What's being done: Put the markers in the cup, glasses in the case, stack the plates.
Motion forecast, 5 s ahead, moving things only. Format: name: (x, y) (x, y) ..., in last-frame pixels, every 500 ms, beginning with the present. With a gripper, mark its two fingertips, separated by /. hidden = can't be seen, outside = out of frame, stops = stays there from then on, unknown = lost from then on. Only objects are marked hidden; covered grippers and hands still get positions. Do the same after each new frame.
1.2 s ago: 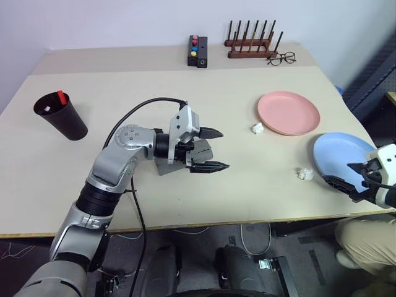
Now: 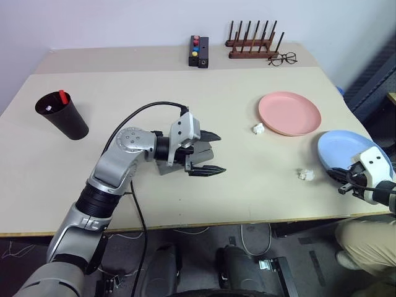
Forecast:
blue plate: (354, 159) (332, 119) (297, 109) (287, 109) stops
crumpled white paper ball: (305, 174) (305, 174) (305, 174) (303, 173) (303, 173) (303, 173) (300, 164) (294, 140) (288, 115) (279, 110) hidden
left gripper: (226, 170)/(222, 139) (226, 162)/(217, 134) (225, 155)/(213, 129) (219, 154)/(205, 128) (220, 157)/(207, 131) (222, 160)/(210, 134) (221, 162)/(210, 135) (219, 162)/(208, 136) (217, 163)/(205, 136) (214, 159)/(201, 133) (213, 156)/(200, 131)
right gripper: (326, 171)/(332, 168) (310, 137)/(315, 133) (278, 129)/(282, 126) (262, 131)/(273, 116) (272, 149)/(285, 131) (288, 170)/(301, 153) (290, 169)/(301, 154) (286, 142)/(294, 132) (282, 115)/(286, 110) (269, 112)/(274, 106) (255, 123)/(265, 111)

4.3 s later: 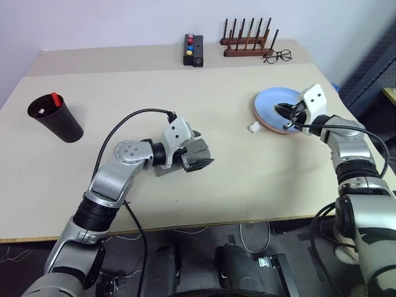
crumpled white paper ball: (279, 110) hidden hidden hidden hidden (272, 118) stops
crumpled white paper ball: (255, 127) (255, 127) (255, 127) (255, 128) (254, 129) (254, 130) (257, 126) (256, 125) (257, 124) (258, 122) (277, 104)
left gripper: (214, 160)/(202, 134) (213, 157)/(200, 132) (213, 154)/(199, 130) (211, 152)/(196, 128) (208, 151)/(193, 127) (207, 150)/(191, 127) (207, 150)/(191, 127) stops
right gripper: (274, 108)/(277, 104) (261, 119)/(268, 109) (247, 130)/(260, 114) (243, 134)/(255, 118) (247, 131)/(254, 122) (250, 128)/(252, 125) (245, 135)/(256, 121) (245, 135)/(257, 120) (249, 128)/(257, 118) (253, 121)/(257, 117) (270, 100)/(277, 95)

